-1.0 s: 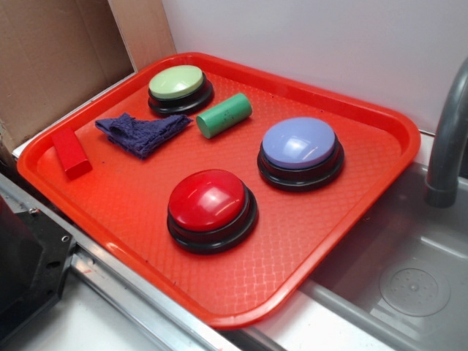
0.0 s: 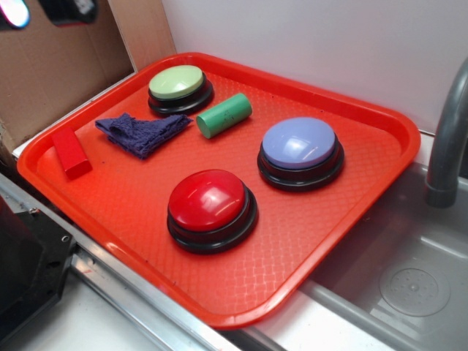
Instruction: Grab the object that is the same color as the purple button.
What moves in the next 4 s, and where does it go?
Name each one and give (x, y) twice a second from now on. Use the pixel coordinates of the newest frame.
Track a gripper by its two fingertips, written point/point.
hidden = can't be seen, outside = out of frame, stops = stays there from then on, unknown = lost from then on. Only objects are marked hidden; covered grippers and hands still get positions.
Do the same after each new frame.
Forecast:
dark purple cloth: (142, 134) (142, 134) (142, 134) (142, 134) (145, 132) (143, 131) (128, 125) (126, 63) (108, 9)
robot's right gripper: (32, 32)/(86, 27) (91, 84)/(145, 77) (107, 118)/(157, 111) (104, 135)/(153, 129) (117, 133)/(151, 128) (126, 133)/(146, 129) (118, 116)/(137, 114) (124, 52)/(143, 50) outside

